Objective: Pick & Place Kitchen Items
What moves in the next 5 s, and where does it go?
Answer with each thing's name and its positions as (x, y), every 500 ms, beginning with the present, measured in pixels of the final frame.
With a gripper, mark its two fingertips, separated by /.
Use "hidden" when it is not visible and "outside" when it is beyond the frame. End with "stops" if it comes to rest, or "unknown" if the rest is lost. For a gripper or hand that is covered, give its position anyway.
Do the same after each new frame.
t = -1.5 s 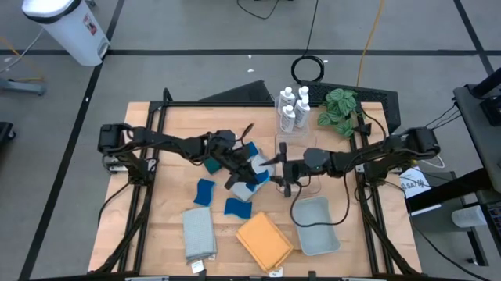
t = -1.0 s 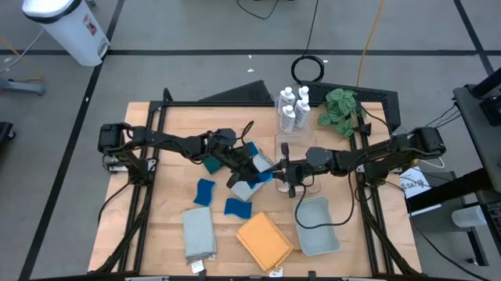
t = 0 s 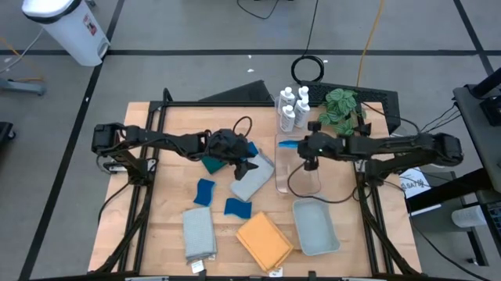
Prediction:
blue sponge: (290, 144) (290, 152) (290, 159) stops
blue sponge: (246, 152) (246, 152) (246, 152) (246, 152) (245, 151) (248, 151) (253, 151) (257, 152) (260, 154) (262, 157) (264, 157)
robot's left gripper: (255, 156)/(258, 166) (254, 156)/(257, 167) (252, 155)/(256, 166) (238, 142)/(245, 151) (237, 146)/(245, 159) (237, 147)/(244, 159) (241, 147)/(245, 154) (252, 148)/(253, 152) (262, 162)/(262, 167) stops
robot's right gripper: (297, 142)/(297, 142) (293, 147)/(294, 142) (291, 147)/(294, 139) (289, 143)/(291, 135) (287, 143)/(290, 135) (287, 142)/(289, 135) (287, 142)/(289, 135) (285, 140)/(287, 132) (276, 158)/(276, 150) (264, 164)/(263, 154) (262, 161)/(262, 158)

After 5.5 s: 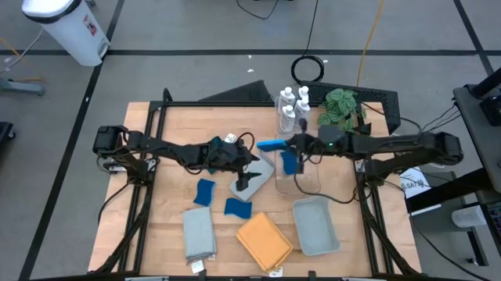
blue sponge: (272, 145) (289, 152) (288, 142) (284, 137) (282, 141) (284, 148) (291, 166) (301, 189) (321, 226) (314, 228) (308, 226)
robot's right gripper: (277, 146)/(277, 146) (295, 154)/(295, 154) (295, 133)/(295, 133) (287, 141)/(287, 141) (287, 142)/(287, 142) (287, 142)/(287, 142) (288, 145)/(288, 145) (310, 193)/(310, 193) (321, 228)/(321, 228) (316, 232)/(314, 228) (316, 228)/(310, 218)

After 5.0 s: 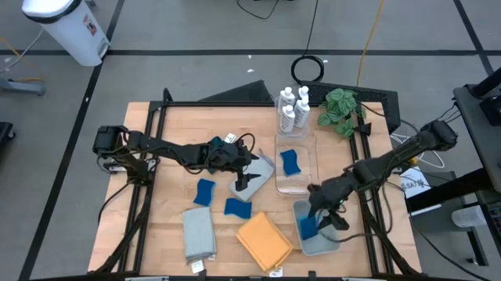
blue sponge: (290, 162) (290, 162) (290, 162) (290, 162) (291, 161) (293, 158) (295, 156) (300, 170) (308, 197) (315, 223) (316, 224)
robot's right gripper: (316, 228)/(310, 218) (291, 190)/(288, 178) (287, 160)/(295, 148) (286, 165)/(294, 155) (287, 163)/(293, 155) (287, 155)/(288, 153) (292, 150)/(293, 148) (301, 169)/(301, 167) (310, 206)/(309, 204) (313, 222)/(313, 220) (314, 218)/(314, 216)

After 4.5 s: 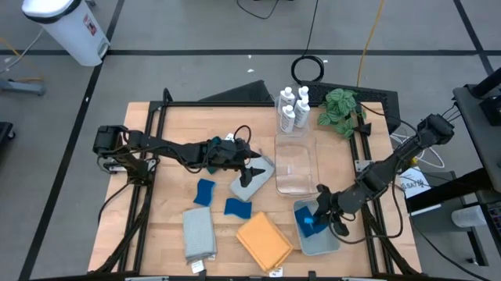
blue sponge: (315, 223) (316, 224) (316, 224) (316, 230) (316, 237) stops
robot's right gripper: (313, 222)/(313, 220) (314, 218)/(314, 216) (315, 219)/(314, 216) (328, 235)/(319, 224) (354, 218)/(338, 205) (397, 229)/(376, 225) (410, 224)/(391, 221) (433, 215)/(414, 216) (429, 216)/(410, 215) (428, 219)/(410, 219) (399, 222)/(382, 218)

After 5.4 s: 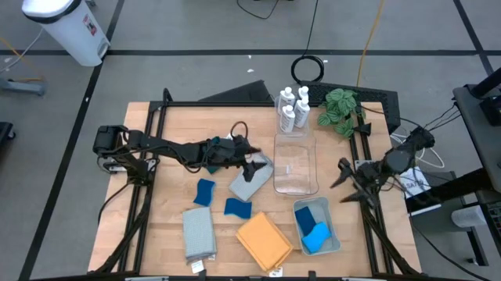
blue sponge: (204, 192) (204, 192) (204, 192) (204, 192) (204, 192) hidden hidden hidden (189, 181) stops
robot's left gripper: (261, 150)/(267, 163) (265, 147)/(269, 160) (235, 153)/(237, 171) (214, 161)/(216, 176) (210, 168)/(213, 178) (202, 180)/(208, 191) (205, 199)/(212, 210) (187, 189)/(198, 198) (180, 182)/(194, 190) stops
robot's right gripper: (340, 200)/(331, 188) (334, 189)/(327, 177) (312, 190)/(309, 176) (285, 193)/(282, 181) stops

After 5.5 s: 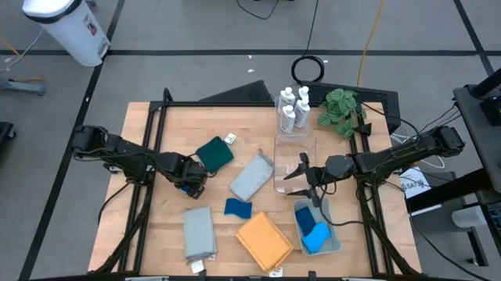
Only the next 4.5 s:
blue sponge: (189, 180) (189, 180) (190, 180) (190, 180) (190, 180) hidden hidden hidden (200, 175) hidden
robot's left gripper: (180, 185)/(191, 194) (180, 185)/(191, 194) (181, 185)/(191, 192) (182, 183)/(191, 190) (183, 183)/(192, 190) (188, 178)/(196, 186) (193, 176)/(200, 184) (191, 179)/(198, 188) (191, 183)/(196, 189) (199, 185)/(201, 188)
robot's right gripper: (287, 192)/(284, 180) (287, 192)/(284, 180) (287, 192)/(284, 180) (287, 192)/(284, 180) (293, 159)/(295, 146) (288, 163)/(289, 151) stops

